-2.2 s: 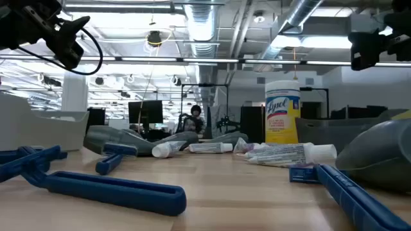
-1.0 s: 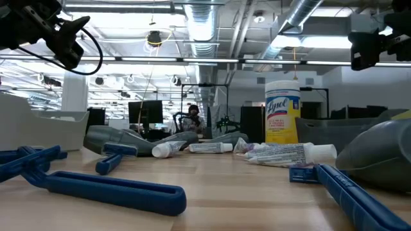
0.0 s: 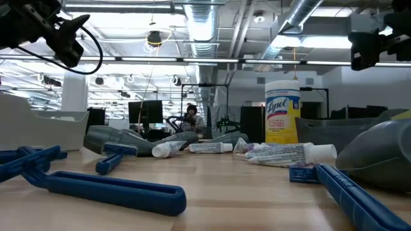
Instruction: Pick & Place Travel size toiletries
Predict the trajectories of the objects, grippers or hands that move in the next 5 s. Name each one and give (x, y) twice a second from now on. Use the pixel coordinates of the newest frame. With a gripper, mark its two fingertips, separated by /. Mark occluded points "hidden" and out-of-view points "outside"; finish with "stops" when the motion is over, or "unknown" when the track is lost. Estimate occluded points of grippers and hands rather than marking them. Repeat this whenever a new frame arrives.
robot's left gripper: (88, 16)/outside (86, 1)/outside outside outside outside outside (171, 42)/(188, 30) (146, 111)/(165, 112) (129, 122)/(147, 125) (122, 134)/(142, 136) (125, 141)/(146, 142)
robot's right gripper: (383, 23)/(350, 39) (384, 22)/(350, 39) (369, 30)/(341, 41) stops

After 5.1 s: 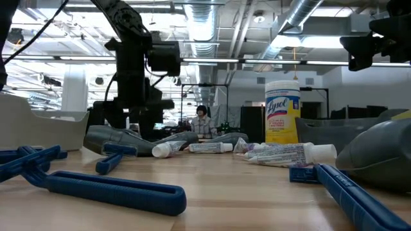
grey travel-size bottle: (132, 137) (132, 137) (132, 131) (128, 96) (103, 42) (40, 49) (22, 73) (28, 81) hidden hidden hidden
robot's left gripper: (124, 144)/(145, 147) (124, 149)/(142, 151) (126, 148)/(141, 150) (140, 105)/(155, 100) (98, 59)/(109, 45) (29, 63)/(41, 53) (14, 83)/(30, 86) (24, 96)/(43, 101) (13, 115)/(37, 116) (8, 132)/(35, 133) (8, 132)/(39, 132)

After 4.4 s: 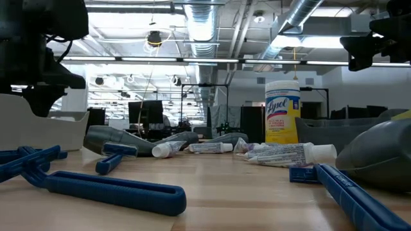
grey travel-size bottle: (118, 141) (118, 141) (118, 141) (118, 141) (118, 141) (118, 141) (118, 141) (118, 123) (117, 92) (83, 74) (42, 77)
robot's left gripper: (8, 132)/(35, 133) (8, 132)/(39, 133) (31, 108)/(59, 99) (132, 38)/(142, 10) (166, 66)/(172, 40) (134, 120)/(137, 112) (125, 142)/(128, 144) (114, 156)/(117, 159) (123, 124)/(130, 120) (43, 74)/(59, 73) (31, 86)/(46, 93)
robot's right gripper: (368, 28)/(341, 43) (368, 28)/(341, 43) (368, 28)/(341, 42) (368, 18)/(341, 34) stops

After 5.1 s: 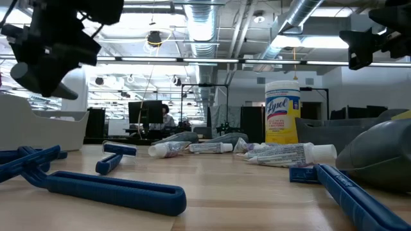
grey travel-size bottle: (42, 82) (24, 94) (18, 105) (16, 109) (16, 109) (17, 108) hidden hidden hidden hidden hidden
robot's left gripper: (31, 89)/(46, 97) (10, 100)/(24, 109) outside/(2, 118) outside/(2, 119) outside/(5, 120) outside/(3, 118) outside/(1, 118) outside outside outside/(3, 135) (65, 89)/(94, 77)
robot's right gripper: (368, 17)/(341, 35) (368, 17)/(341, 35) (368, 17)/(341, 35) (368, 17)/(341, 35) (368, 17)/(341, 35) (368, 17)/(341, 35) (368, 17)/(341, 35) (368, 17)/(341, 35) (368, 17)/(341, 35) (368, 16)/(341, 35) (368, 8)/(341, 28)

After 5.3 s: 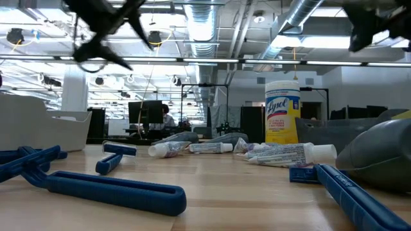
grey travel-size bottle: (175, 141) (175, 141) (175, 141) (175, 141) (166, 121) (130, 105) (77, 102) (38, 101) (52, 104) hidden hidden
robot's left gripper: (137, 69)/(155, 51) (177, 100)/(191, 86) (177, 129)/(190, 125) (172, 150)/(180, 150) (169, 139)/(175, 138) (110, 84)/(121, 76) (40, 89)/(57, 86) (28, 109)/(48, 112) (40, 111)/(64, 113) (81, 106)/(111, 96) (185, 78)/(199, 60)
robot's right gripper: outside/(344, 2) outside outside stops

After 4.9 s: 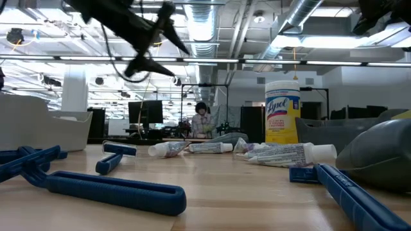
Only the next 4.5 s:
grey travel-size bottle: (226, 141) (226, 141) (226, 141) (224, 141) (220, 141) (176, 106) (118, 59) (47, 67) (8, 92) hidden
robot's left gripper: (176, 75)/(190, 55) (218, 96)/(230, 86) (226, 125)/(236, 120) (219, 148)/(228, 147) (217, 150)/(223, 149) (198, 107)/(206, 103) (108, 67)/(120, 65) (34, 74)/(47, 78) outside/(3, 101) (1, 92)/(22, 105)

